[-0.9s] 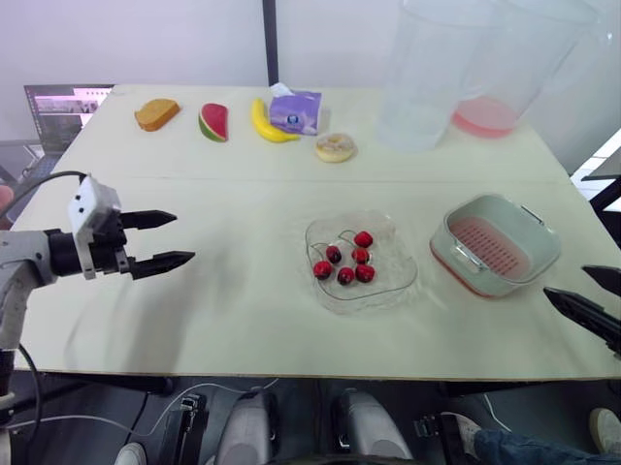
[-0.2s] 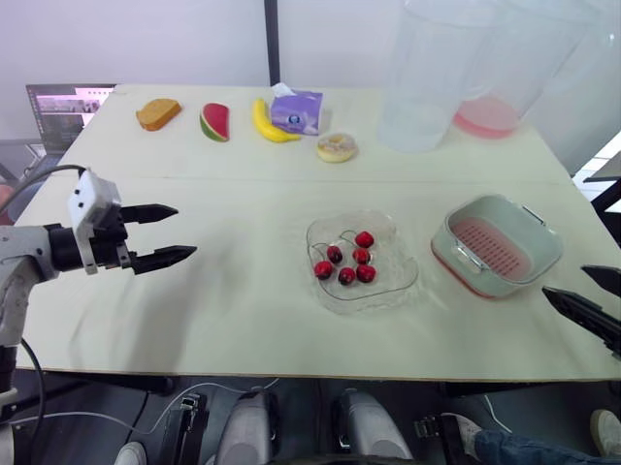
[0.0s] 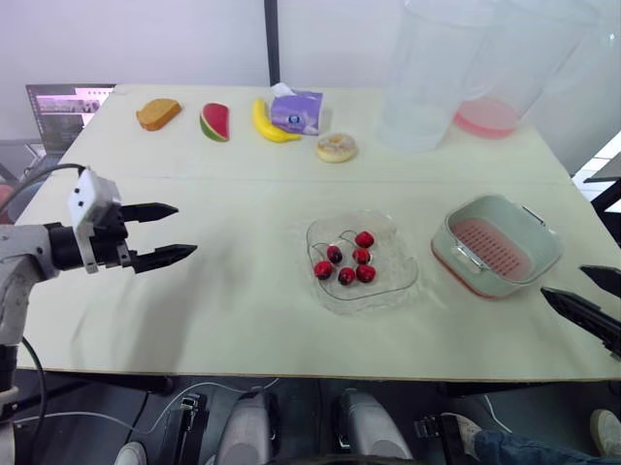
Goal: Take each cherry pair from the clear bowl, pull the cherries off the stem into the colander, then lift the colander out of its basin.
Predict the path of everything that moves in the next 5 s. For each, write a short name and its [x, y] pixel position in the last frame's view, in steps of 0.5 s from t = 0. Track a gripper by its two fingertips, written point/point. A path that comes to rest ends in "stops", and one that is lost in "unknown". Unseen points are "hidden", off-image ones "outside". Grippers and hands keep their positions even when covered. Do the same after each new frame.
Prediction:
red cherry pair: [356, 273] [356, 273] [356, 273] [356, 273] [356, 273] [359, 270] [357, 256] [354, 239] [341, 230] [337, 221] [339, 219]
left gripper: [198, 247]/[179, 209] [215, 238]/[198, 201] [278, 274]/[278, 227] [283, 276]/[282, 228] [288, 279]/[287, 230] [291, 277]/[288, 231] [297, 267]/[293, 220] [304, 254]/[300, 208] [319, 210]/[310, 186] [334, 201]/[326, 189] [350, 205]/[338, 192]
right gripper: [540, 289]/[578, 267] [517, 281]/[556, 253] [385, 263]/[408, 226] [375, 274]/[390, 239] [364, 285]/[372, 252] [366, 287]/[370, 261] [362, 269]/[366, 249] [357, 247]/[361, 233] [348, 236]/[350, 221] [346, 227]/[348, 210] [347, 224]/[351, 208]

